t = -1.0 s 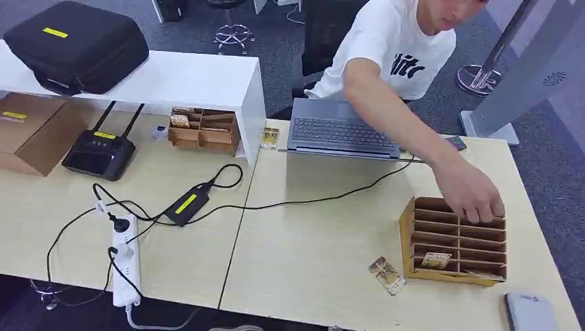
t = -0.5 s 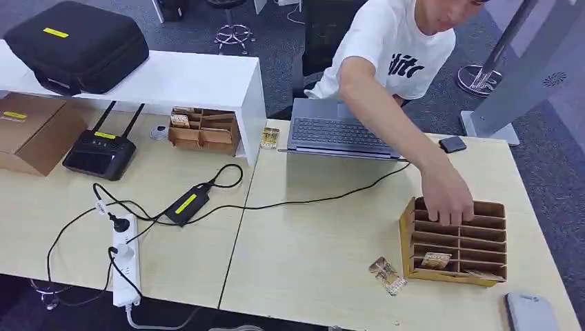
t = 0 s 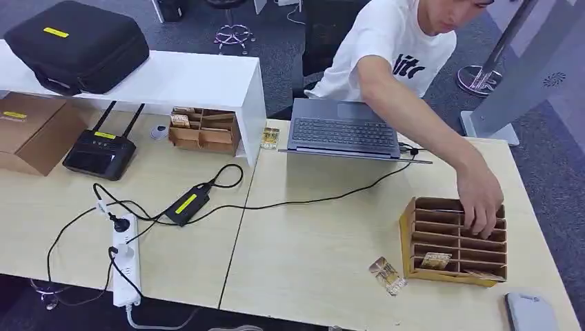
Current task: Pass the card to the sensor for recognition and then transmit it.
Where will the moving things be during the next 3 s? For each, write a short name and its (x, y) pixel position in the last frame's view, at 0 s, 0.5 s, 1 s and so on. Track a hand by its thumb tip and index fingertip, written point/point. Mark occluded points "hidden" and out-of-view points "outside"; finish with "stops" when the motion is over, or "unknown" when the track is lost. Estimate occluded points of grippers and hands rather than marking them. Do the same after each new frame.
human hand: (467, 227)/(474, 233) (476, 223)/(482, 228) (433, 183)/(440, 188) (390, 143)/(398, 148) (347, 103)/(356, 109) (343, 104)/(352, 110) (338, 105)/(347, 111)

